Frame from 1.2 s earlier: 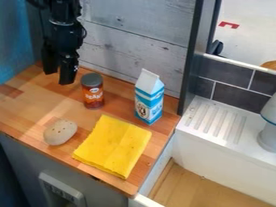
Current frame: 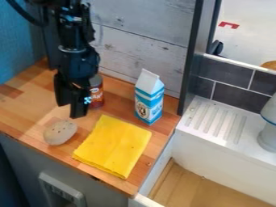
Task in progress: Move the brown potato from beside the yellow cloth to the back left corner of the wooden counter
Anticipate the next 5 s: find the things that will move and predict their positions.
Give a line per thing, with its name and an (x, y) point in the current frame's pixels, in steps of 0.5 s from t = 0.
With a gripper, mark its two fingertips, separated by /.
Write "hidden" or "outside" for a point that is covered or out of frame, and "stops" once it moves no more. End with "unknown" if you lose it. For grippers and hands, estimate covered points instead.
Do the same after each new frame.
brown potato: (60, 132) (60, 132) (60, 132) (60, 132) (60, 132) (59, 127) (51, 104) (44, 81) (41, 69) (45, 77) (52, 76)
black robot gripper: (64, 105)/(78, 117) (63, 108)/(79, 122) (53, 110)/(69, 124) (48, 113)/(65, 125) (47, 120)/(64, 132) (44, 123)/(62, 135) (38, 101)/(55, 112) (32, 79)/(48, 89) (29, 68)/(46, 76) (35, 76)/(52, 83) (42, 75)/(58, 81)

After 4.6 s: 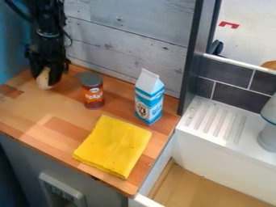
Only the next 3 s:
brown potato: (46, 78) (52, 76) stops
black robot gripper: (37, 78)/(53, 85) (42, 74)/(58, 81) (39, 69)/(58, 79) (37, 64)/(59, 77) (64, 76)/(85, 94) (111, 105)/(133, 123) (105, 119)/(134, 134)

